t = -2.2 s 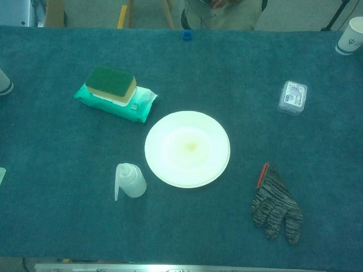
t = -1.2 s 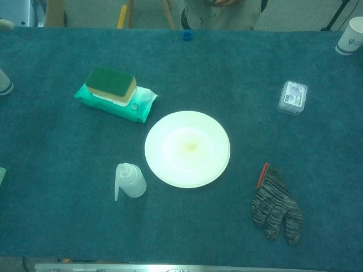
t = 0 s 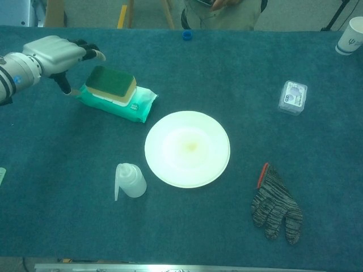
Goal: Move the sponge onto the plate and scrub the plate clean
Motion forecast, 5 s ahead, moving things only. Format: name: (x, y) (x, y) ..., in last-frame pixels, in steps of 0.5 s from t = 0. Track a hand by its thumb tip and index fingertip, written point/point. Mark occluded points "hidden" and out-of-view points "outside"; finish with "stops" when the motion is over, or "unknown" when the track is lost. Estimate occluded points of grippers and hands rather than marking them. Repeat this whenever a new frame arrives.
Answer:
green and yellow sponge: (111, 84) (110, 87) (115, 90) (138, 104) (171, 126) (175, 132) stops
left robot hand: (78, 93)/(104, 59) (87, 94)/(107, 68) (92, 96)/(111, 73) (114, 110)/(135, 87) (147, 130)/(169, 108) (151, 133)/(181, 102) (126, 107)/(158, 64) (75, 87)/(100, 33) (22, 75)/(35, 11) outside outside
right robot hand: outside outside outside outside outside outside outside (347, 102)/(338, 35) (317, 109)/(302, 46) (276, 123)/(259, 69) (243, 139)/(229, 92)

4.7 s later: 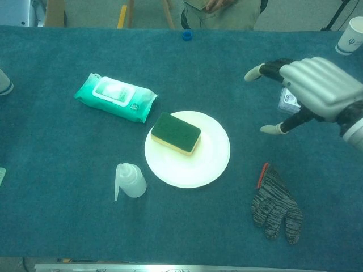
green and yellow sponge: (176, 134) (176, 134) (176, 134) (176, 134) (176, 134) (181, 132) (185, 127) (184, 131) stops
right robot hand: (261, 129)/(246, 79) (231, 145)/(218, 101) (209, 144)/(194, 104) (190, 160)/(171, 123) (193, 177)/(170, 141) (206, 181)/(181, 145) (217, 171)/(193, 135) (215, 159)/(192, 121) (209, 154)/(195, 117) (204, 150)/(193, 115) (201, 150)/(190, 115)

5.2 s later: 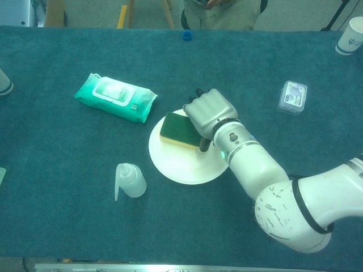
green and yellow sponge: (184, 131) (184, 131) (183, 128) (189, 125) (208, 126) (225, 129) (217, 136) (209, 141) (217, 139) (218, 141) (203, 144)
white round plate: (191, 146) (191, 146) (191, 146) (191, 146) (191, 146) (191, 146) (191, 146) (189, 147) (188, 147) (187, 148) (182, 148)
right robot hand: (199, 150)/(189, 115) (203, 148)/(188, 116) (206, 142)/(187, 112) (215, 136)/(192, 109) (234, 134)/(208, 110) (250, 135)/(222, 114) (241, 140)/(212, 122) (233, 144)/(203, 126) (241, 142)/(211, 125) (241, 143)/(212, 126) (226, 146)/(196, 129)

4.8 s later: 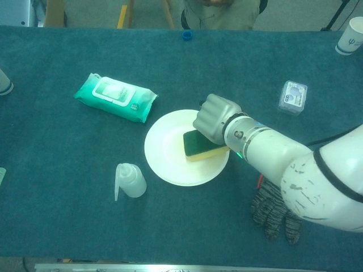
green and yellow sponge: (208, 143) (196, 144) (196, 126) (181, 139) (202, 135) (214, 120) (228, 117) (240, 116) (241, 119) stops
white round plate: (187, 148) (176, 148) stops
right robot hand: (231, 146)/(201, 129) (219, 146)/(189, 130) (220, 129)/(191, 112) (205, 141)/(175, 124) (226, 137)/(196, 120) (240, 122)/(210, 104) (254, 121)/(224, 101) (268, 123)/(238, 99) (268, 116)/(239, 77) (300, 92)/(284, 38) outside

